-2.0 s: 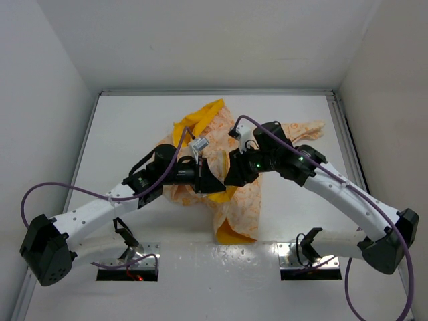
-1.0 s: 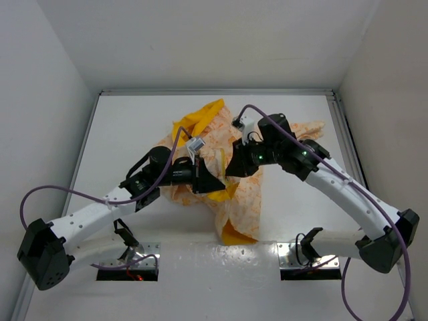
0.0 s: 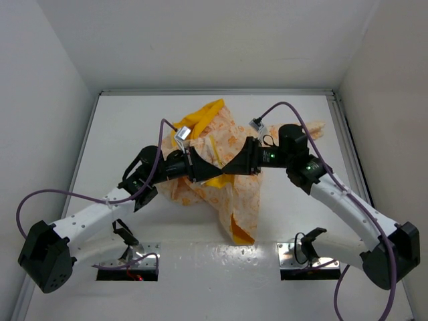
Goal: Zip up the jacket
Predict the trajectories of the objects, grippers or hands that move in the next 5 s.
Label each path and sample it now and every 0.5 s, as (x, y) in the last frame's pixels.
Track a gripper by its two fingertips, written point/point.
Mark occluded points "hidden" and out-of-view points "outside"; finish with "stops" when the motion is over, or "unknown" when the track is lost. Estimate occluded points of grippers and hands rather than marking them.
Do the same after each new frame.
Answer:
robot's left gripper: (222, 170)/(222, 170) (222, 169)/(222, 169) (222, 168)/(222, 168) (222, 168)/(222, 168) (222, 167)/(222, 167) (222, 165)/(222, 165) (224, 161)/(224, 161) (222, 162)/(222, 162) (223, 162)/(223, 162) (223, 162)/(224, 163) (197, 155)/(206, 169)
robot's right gripper: (222, 170)/(224, 171) (222, 166)/(224, 168) (227, 167)/(229, 169) (224, 161)/(226, 163) (223, 159)/(225, 162) (225, 153)/(227, 158) (225, 151)/(228, 159) (225, 146)/(226, 150) (224, 151)/(226, 155) (224, 151)/(224, 152) (244, 156)/(244, 156)

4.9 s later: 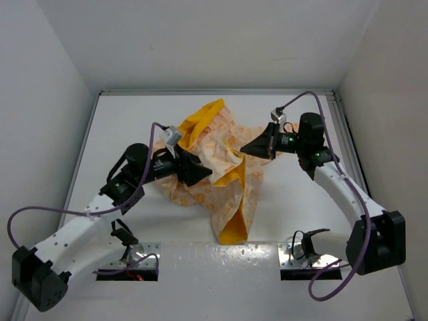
robot's left gripper: (203, 160)/(212, 170) (204, 163)/(206, 173) (229, 182)/(228, 188) (233, 187)/(233, 191) (233, 183)/(233, 188) (233, 179)/(232, 184) (234, 183)/(234, 188) (232, 173)/(232, 180) (236, 173)/(236, 179) (239, 177)/(237, 183) (241, 177)/(240, 181)
robot's right gripper: (240, 150)/(240, 150) (247, 179)/(247, 179) (246, 182)/(246, 182) (243, 176)/(243, 176) (242, 177)/(242, 177) (242, 176)/(242, 176) (241, 173)/(241, 173) stops

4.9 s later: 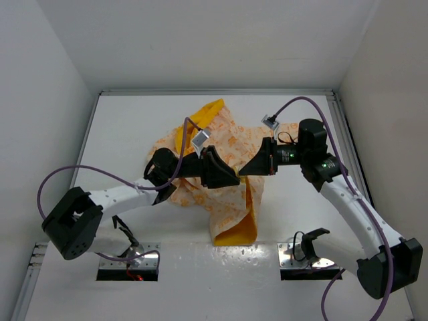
robot's left gripper: (241, 177)/(240, 181) (242, 178)/(241, 179) (242, 177)/(242, 178) (242, 174)/(242, 175) (242, 170)/(242, 171) (230, 168)/(231, 169) (228, 170)/(228, 170) (234, 175)/(234, 176) (237, 176)/(237, 177) (231, 171)/(231, 172) (232, 167)/(232, 167)
robot's right gripper: (239, 172)/(239, 172) (239, 172)/(240, 172) (244, 181)/(245, 179) (241, 184)/(242, 182) (239, 179)/(239, 178) (246, 176)/(247, 176) (242, 175)/(243, 173) (238, 172)/(240, 171) (238, 169)/(238, 169) (240, 171)/(240, 171) (237, 177)/(242, 170)

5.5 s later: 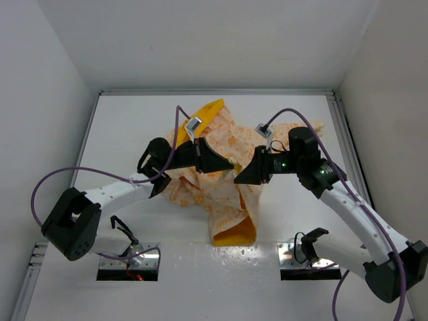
robot's left gripper: (233, 164)/(233, 165) (229, 155)/(229, 156) (229, 155)/(230, 155) (232, 157)/(232, 157) (233, 164)/(233, 164) (236, 173)/(235, 174) (233, 173)/(233, 173) (233, 173)/(233, 173) (235, 176)/(235, 177) (236, 177)/(236, 178) (233, 174)/(232, 174)
robot's right gripper: (234, 180)/(236, 179) (233, 189)/(238, 179) (230, 175)/(241, 167) (225, 168)/(230, 164) (232, 173)/(233, 173) (242, 180)/(242, 180) (237, 175)/(240, 171) (238, 177)/(243, 173) (235, 175)/(239, 172) (238, 176)/(238, 176) (253, 180)/(253, 180)

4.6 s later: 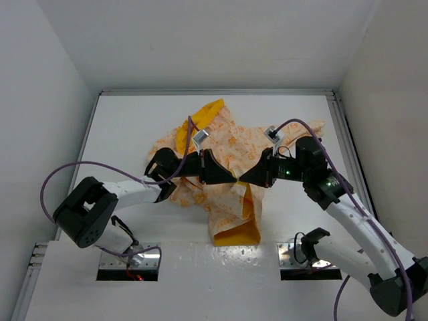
orange patterned jacket with yellow lining: (222, 167) (224, 168) (224, 170) (214, 163) (192, 147) (235, 193) (239, 197) (239, 197) (242, 194) (242, 190) (219, 167)
robot's left gripper: (235, 177)/(235, 178) (229, 170)/(229, 171) (207, 146)/(208, 147) (177, 125)/(178, 125) (175, 129)/(175, 129) (223, 155)/(223, 155) (236, 166)/(237, 167) (235, 169)/(235, 169) (218, 156)/(218, 156) (198, 134)/(198, 134) (179, 86)/(186, 89)
robot's right gripper: (241, 177)/(241, 177) (259, 179)/(259, 179) (277, 175)/(277, 175) (285, 175)/(285, 175) (276, 162)/(290, 157) (239, 182)/(247, 157) (238, 182)/(243, 158) (239, 174)/(239, 173) (254, 174)/(254, 172) (261, 170)/(262, 169) (265, 154)/(286, 135)

